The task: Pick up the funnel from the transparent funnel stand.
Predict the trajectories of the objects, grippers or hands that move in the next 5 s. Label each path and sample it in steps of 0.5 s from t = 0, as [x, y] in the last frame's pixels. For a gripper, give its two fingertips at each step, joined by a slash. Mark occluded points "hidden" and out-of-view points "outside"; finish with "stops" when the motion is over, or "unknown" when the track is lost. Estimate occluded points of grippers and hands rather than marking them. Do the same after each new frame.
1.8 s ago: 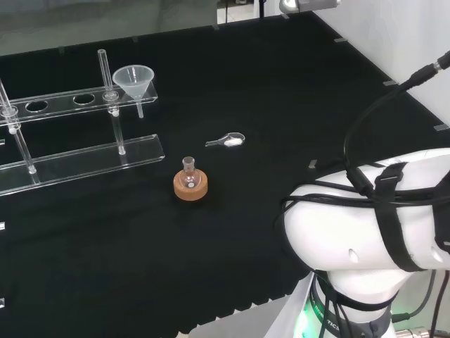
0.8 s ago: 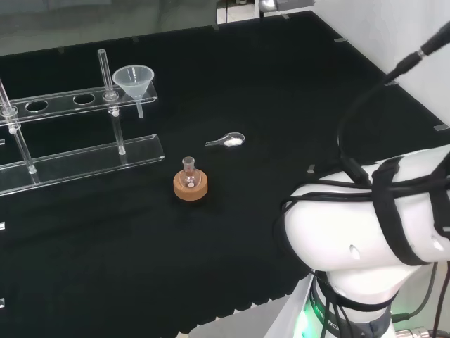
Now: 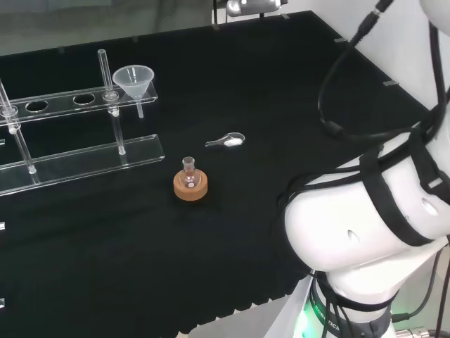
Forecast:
robot gripper: outside [143, 20]/[139, 11] [127, 30]/[122, 21] [113, 38]/[109, 30] [109, 41]/[104, 33] [107, 49]/[102, 41] [107, 60]/[102, 51] [108, 75]/[102, 66] [108, 87]/[103, 79] [109, 96]/[104, 87] [111, 100]/[105, 91]

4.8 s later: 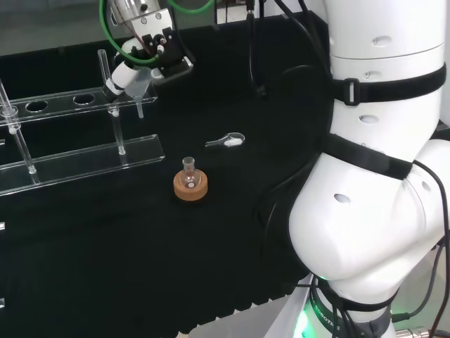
translucent plastic funnel: [134, 84] [134, 84] [134, 84] [134, 84] [134, 84] [134, 85] [134, 84] [134, 85] [135, 84] [138, 74] [139, 58]
robot gripper: [110, 101]/[105, 92] [112, 99]/[106, 90] [113, 99]/[107, 90] [113, 100]/[108, 91] [114, 102]/[108, 93] [118, 101]/[112, 92] [122, 99]/[115, 91] [120, 101]/[113, 93] [122, 99]/[116, 91] [125, 89]/[119, 81] [126, 73]/[120, 65]

